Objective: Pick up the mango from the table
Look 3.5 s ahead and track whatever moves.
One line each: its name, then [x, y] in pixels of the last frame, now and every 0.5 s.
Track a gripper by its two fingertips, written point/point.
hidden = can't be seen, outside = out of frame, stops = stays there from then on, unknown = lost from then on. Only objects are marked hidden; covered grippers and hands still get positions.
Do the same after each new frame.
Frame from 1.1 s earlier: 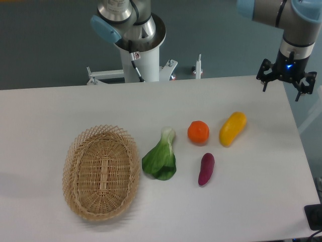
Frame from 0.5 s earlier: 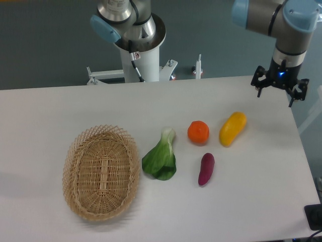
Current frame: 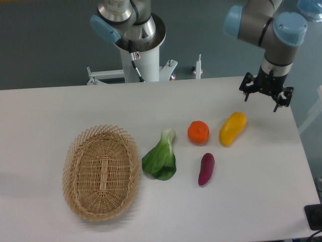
yellow mango: [232, 129] [232, 129] [232, 129] [233, 129] [242, 131] [261, 133] [274, 135] [278, 135]
gripper: [274, 108]/[248, 99] [251, 117]/[227, 107] [249, 124]/[226, 114] [243, 127]/[229, 122] [246, 126]/[234, 121] [271, 129]/[256, 126] [284, 132]/[267, 131] [287, 130]/[270, 129]

